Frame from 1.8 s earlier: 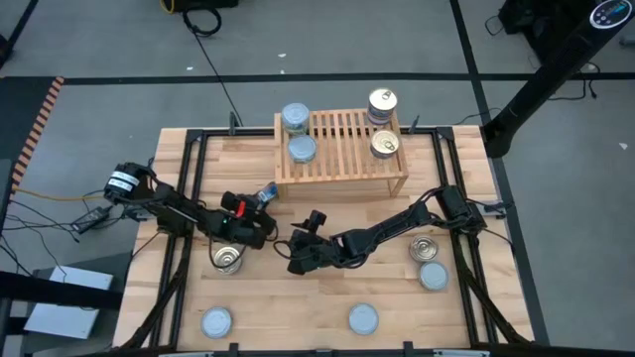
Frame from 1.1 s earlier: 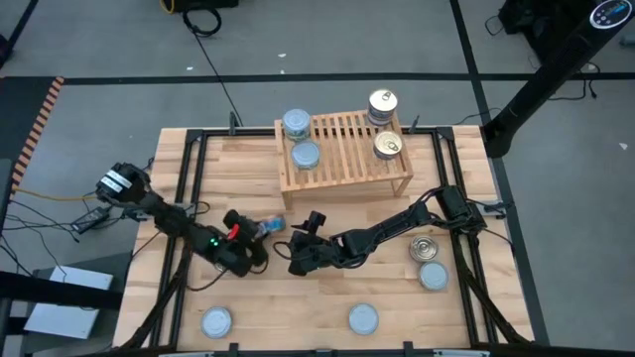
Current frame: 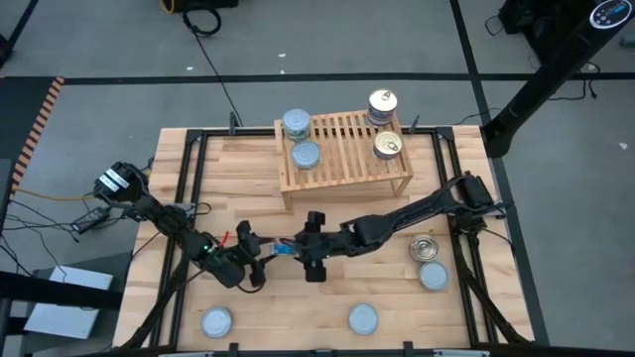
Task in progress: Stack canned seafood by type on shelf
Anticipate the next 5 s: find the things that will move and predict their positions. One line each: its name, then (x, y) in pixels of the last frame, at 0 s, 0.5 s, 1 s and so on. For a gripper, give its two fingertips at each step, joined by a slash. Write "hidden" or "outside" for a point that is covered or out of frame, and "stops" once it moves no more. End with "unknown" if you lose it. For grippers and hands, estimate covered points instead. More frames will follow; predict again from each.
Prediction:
blue-label pull-tab can: (283, 248) (283, 249) (284, 249) (288, 245) (324, 202) (367, 152) (383, 138) (387, 138) (390, 138) (388, 136) (386, 134)
robot's right gripper: (295, 259)/(296, 237) (289, 262)/(290, 238) (289, 258)/(289, 242) (291, 254)/(291, 239) (325, 208)/(328, 193) (368, 154)/(371, 142) (385, 145)/(388, 133) (388, 148)/(391, 132) (383, 150)/(387, 130) (376, 150)/(383, 130) (373, 149)/(381, 128)

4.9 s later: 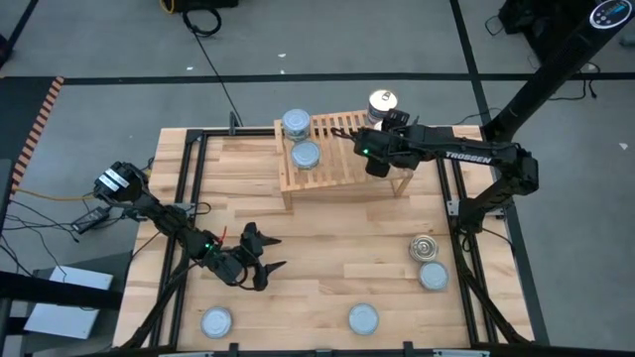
blue-label pull-tab can: (386, 134) hidden hidden hidden hidden hidden (381, 135) (377, 136) (370, 137) stops
slatted wooden shelf: (343, 155) (343, 155) (343, 155) (343, 155) (342, 152) (341, 149) (339, 147) (335, 147) (328, 148) stops
green-label can with grey lid: (306, 155) (306, 155) (306, 155) (306, 155) (305, 151) (304, 148) (304, 145) (299, 145) (292, 145) stops
green-label can with grey lid: (296, 122) (296, 122) (296, 122) (296, 122) (297, 118) (298, 115) (299, 111) (294, 111) (288, 111) stops
green-label can with grey lid: (297, 130) (297, 130) (297, 130) (297, 130) (298, 126) (299, 123) (300, 119) (295, 119) (289, 119) stops
blue-label pull-tab can: hidden hidden hidden hidden hidden hidden (378, 144) (374, 145) (367, 147) stops
robot's left gripper: (282, 242)/(286, 262) (282, 242)/(286, 262) (282, 242)/(286, 262) (280, 235)/(287, 253) (293, 214)/(293, 215) (293, 190)/(293, 190) (290, 181)/(291, 181) (290, 186)/(290, 186) (292, 203)/(292, 203) (292, 231)/(292, 232) (287, 214)/(287, 214)
robot's right gripper: (375, 149)/(382, 128) (372, 149)/(381, 129) (367, 148)/(378, 129) (366, 145)/(375, 127) (371, 167)/(371, 166) (393, 182)/(394, 182) (412, 170)/(412, 170) (401, 164)/(401, 164) (396, 165)/(396, 164) (389, 194)/(389, 194) (385, 181)/(386, 181)

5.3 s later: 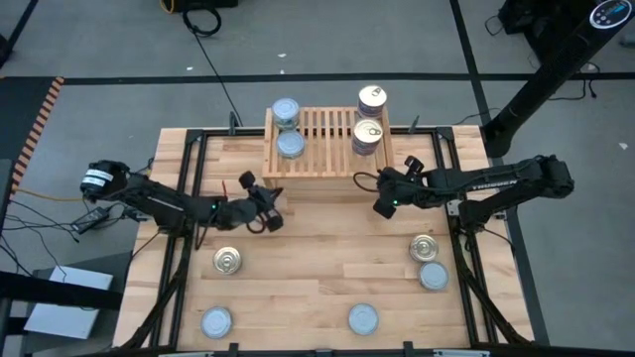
green-label can with grey lid: (363, 318) (363, 318) (363, 318) (356, 307) (340, 277) (332, 255) (331, 254) (330, 253) (330, 253) (327, 254) (320, 246)
robot's left gripper: (283, 190)/(283, 190) (292, 233)/(292, 234) (290, 244)/(290, 245) (290, 244)/(290, 245) (291, 243)/(291, 244) (298, 240)/(298, 242) (315, 238)/(318, 245) (321, 240)/(324, 246) (320, 240)/(323, 246) (321, 243)/(322, 243) (322, 237)/(322, 237)
robot's right gripper: (384, 179)/(384, 178) (372, 219)/(372, 218) (364, 300)/(364, 299) (354, 298)/(353, 298) (336, 262)/(336, 262) (327, 240)/(327, 239) (344, 248)/(344, 248) (353, 254)/(353, 254) stops

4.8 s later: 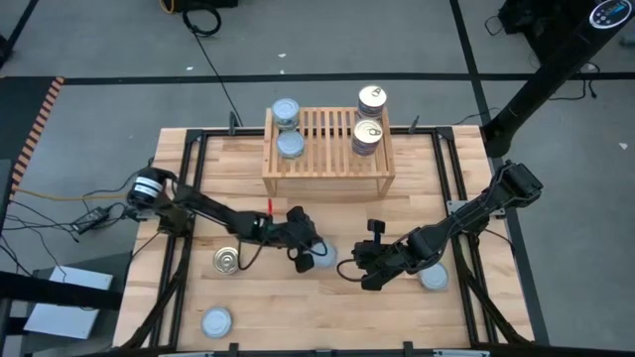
green-label can with grey lid: (322, 254) (316, 233) (320, 231) (322, 231) (323, 231) (322, 231) (323, 231) (323, 231) (326, 235) (328, 238) (330, 241)
robot's left gripper: (323, 239)/(323, 239) (320, 244)/(320, 244) (318, 245)/(318, 250) (314, 245)/(314, 248) (316, 240)/(316, 242) (315, 228)/(317, 243) (317, 221)/(319, 239) (317, 219)/(320, 237) (319, 224)/(320, 234) (319, 228)/(319, 231) (319, 237)/(319, 239)

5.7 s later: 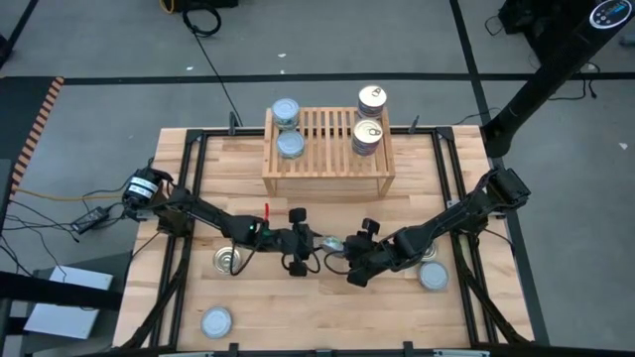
green-label can with grey lid: (332, 245) (333, 245) (333, 244) (333, 244) (323, 213) (313, 182) (303, 151) (295, 138) (291, 137) stops
robot's left gripper: (322, 235)/(322, 246) (327, 231)/(324, 248) (329, 232)/(325, 249) (335, 235)/(330, 251) (333, 238)/(330, 247) (326, 222)/(325, 232) (296, 142)/(301, 150) (285, 129)/(291, 133) (282, 129)/(291, 138) (273, 120)/(284, 130) (300, 156)/(302, 163)

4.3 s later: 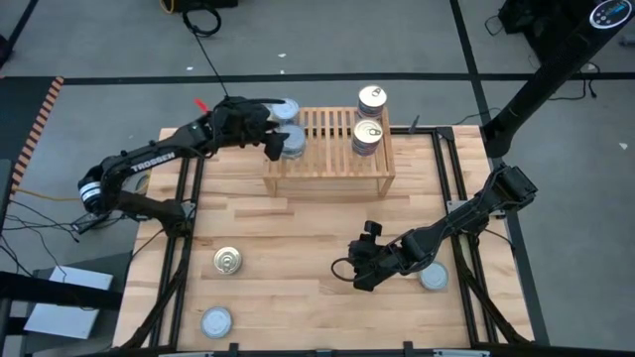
robot's left gripper: (279, 125)/(289, 135) (284, 136)/(290, 148) (313, 158)/(313, 158) (308, 149)/(308, 149) (298, 146)/(298, 146) (305, 158)/(305, 158) (310, 221)/(310, 221) (299, 247)/(299, 247) stops
robot's right gripper: (347, 260)/(349, 246) (347, 259)/(349, 246) (347, 252)/(348, 252) (348, 252)/(348, 251) (348, 252)/(348, 251) (348, 252)/(348, 251) (351, 259)/(351, 257) (355, 263)/(355, 263) (414, 246)/(414, 246) (423, 257)/(423, 256) (381, 256)/(381, 256)

